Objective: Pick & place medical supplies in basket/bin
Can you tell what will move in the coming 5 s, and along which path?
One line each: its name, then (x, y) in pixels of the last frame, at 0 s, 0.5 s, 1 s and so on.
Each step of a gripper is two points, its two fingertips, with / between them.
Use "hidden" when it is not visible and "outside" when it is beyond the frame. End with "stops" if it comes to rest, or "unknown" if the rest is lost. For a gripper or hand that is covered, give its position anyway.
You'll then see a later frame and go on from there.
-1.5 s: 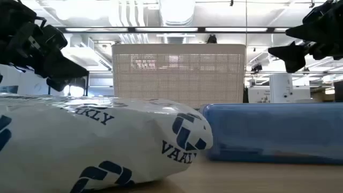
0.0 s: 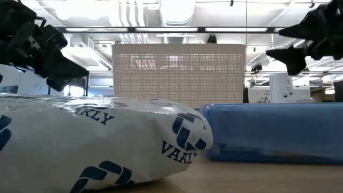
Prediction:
small white box: (303, 114) (303, 114) (303, 114) (303, 114) (303, 114) (303, 114) (302, 107) (301, 98) (300, 90) (224, 2) hidden
robot's right gripper: (277, 34)/(266, 54) (275, 5)/(266, 33) (281, 52)/(287, 68) (291, 86)/(302, 90) (302, 99)/(316, 99) (302, 118)/(317, 118) (302, 123)/(315, 122) (305, 124)/(315, 124) (296, 81)/(298, 91) (213, 2)/(216, 16) (201, 55)/(209, 58)

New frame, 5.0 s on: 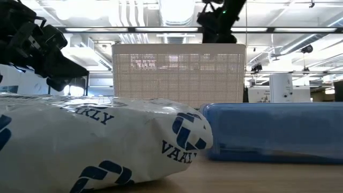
robot's left gripper: (85, 80)/(85, 80) (88, 80)/(88, 80) (94, 64)/(94, 64) (94, 6)/(94, 6) (85, 38)/(85, 38) (96, 47)/(95, 45) (92, 82)/(87, 79) (104, 90)/(101, 90) (105, 99)/(100, 99) (101, 106)/(98, 107) (131, 19)/(132, 8)
robot's right gripper: (201, 55)/(209, 58) (200, 18)/(208, 25) (225, 16)/(234, 22) (266, 35)/(275, 37) (280, 52)/(290, 53) (280, 56)/(288, 56) (281, 56)/(289, 56) (283, 59)/(291, 58) (284, 59)/(292, 59) (285, 59)/(292, 59) (287, 52)/(291, 54)

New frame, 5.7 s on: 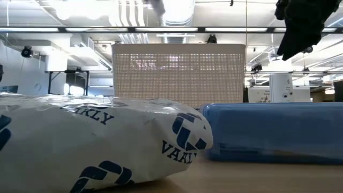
robot's left gripper: (152, 3)/(157, 0) (148, 36)/(153, 36) outside (134, 9)/outside outside outside outside outside outside outside outside
robot's right gripper: (278, 55)/(283, 60) (290, 51)/(285, 58) outside outside outside outside outside outside outside outside (223, 17)/(231, 22)

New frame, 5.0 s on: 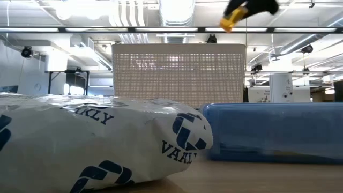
beige perforated basket: (178, 83) (178, 83) (178, 83) (178, 83) (178, 83) (179, 83) (184, 84) stops
robot's left gripper: outside (81, 43)/(85, 30) (102, 58)/(103, 54) (121, 83)/(122, 84) (120, 104)/(121, 107) (119, 106)/(120, 109) (127, 104)/(130, 106) (130, 97)/(130, 94) (111, 99)/(114, 101) (116, 111)/(117, 114) (120, 119)/(120, 122)
robot's right gripper: (223, 17)/(231, 22) (202, 50)/(210, 52) (211, 11)/(216, 14) (245, 8)/(250, 11) (235, 18)/(242, 21) (230, 27)/(236, 29) (231, 25)/(238, 28) (232, 27)/(239, 28) (236, 27)/(243, 27) stops

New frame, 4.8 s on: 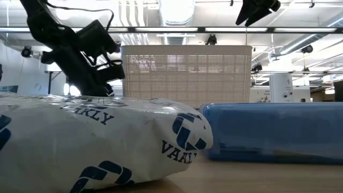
robot's left gripper: (119, 117)/(119, 120) (121, 121)/(122, 122) (106, 112)/(106, 112) outside (153, 42)/(155, 41) (128, 22)/(133, 17) (62, 48)/(76, 46) (54, 93)/(70, 93) (56, 109)/(72, 110) (76, 99)/(88, 99) (76, 104)/(86, 104)
robot's right gripper: (236, 25)/(245, 26) (237, 25)/(246, 26) (238, 25)/(247, 25) (237, 24)/(244, 24) (240, 19)/(247, 21) (245, 18)/(252, 21) (240, 19)/(247, 21) stops

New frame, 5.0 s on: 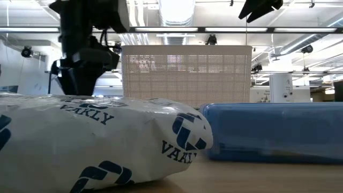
robot's left gripper: (76, 104)/(86, 104) (65, 114)/(77, 112) (63, 124)/(76, 124) (94, 88)/(101, 86) outside (153, 31)/(163, 29) (118, 22)/(124, 13) (90, 81)/(103, 75) (90, 106)/(104, 103) (84, 120)/(97, 118) (79, 128)/(88, 128)
robot's right gripper: (239, 19)/(247, 22) (240, 19)/(247, 23) (240, 19)/(247, 23) (241, 20)/(247, 22) (240, 20)/(246, 22) (244, 14)/(251, 18) stops

